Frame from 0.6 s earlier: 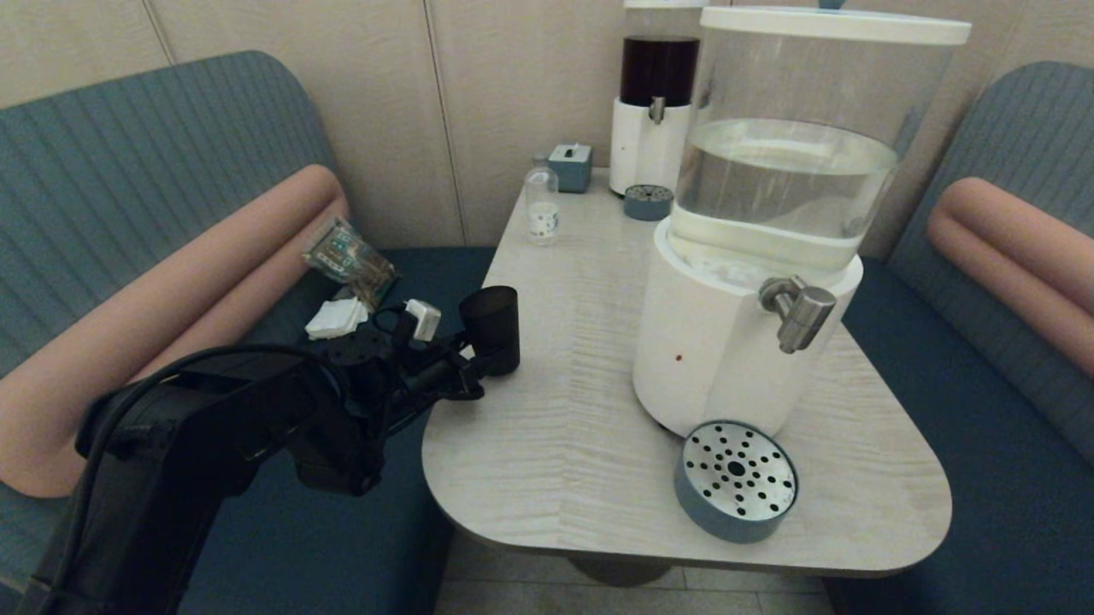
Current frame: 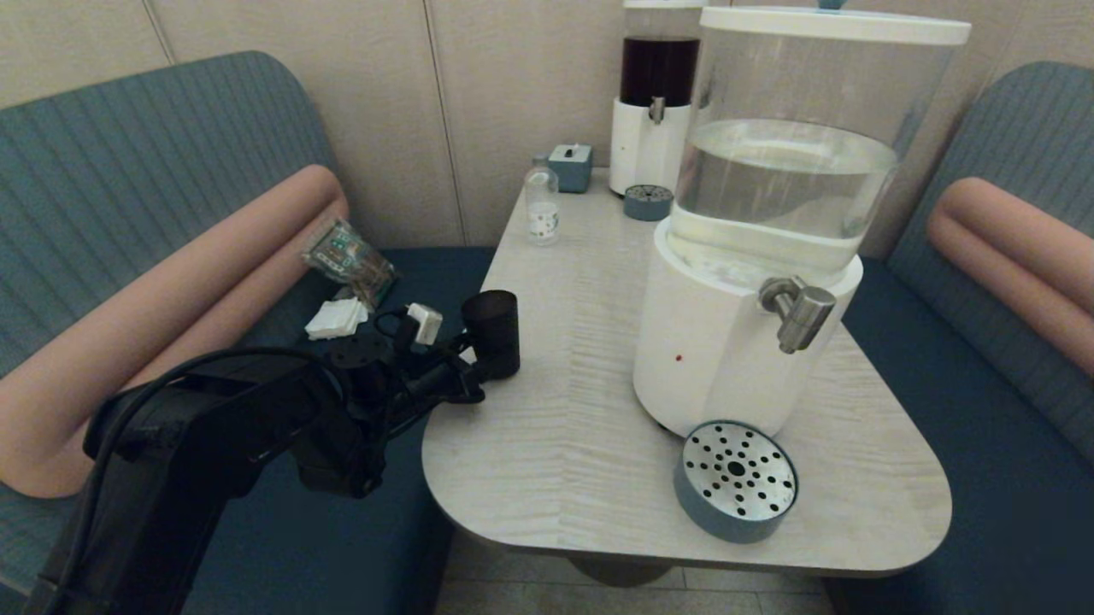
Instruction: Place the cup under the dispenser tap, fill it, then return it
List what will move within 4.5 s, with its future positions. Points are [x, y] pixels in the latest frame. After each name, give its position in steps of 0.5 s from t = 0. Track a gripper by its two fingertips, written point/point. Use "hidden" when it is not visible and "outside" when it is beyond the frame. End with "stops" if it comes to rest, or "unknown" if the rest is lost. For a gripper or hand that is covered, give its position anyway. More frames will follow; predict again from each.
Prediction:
robot's left gripper: [486, 328]/[513, 345] [481, 326]/[517, 349] [474, 328]/[515, 353] [464, 340]/[508, 368] [444, 339]/[492, 372] [397, 341]/[430, 364] [232, 258]/[233, 258] outside outside outside

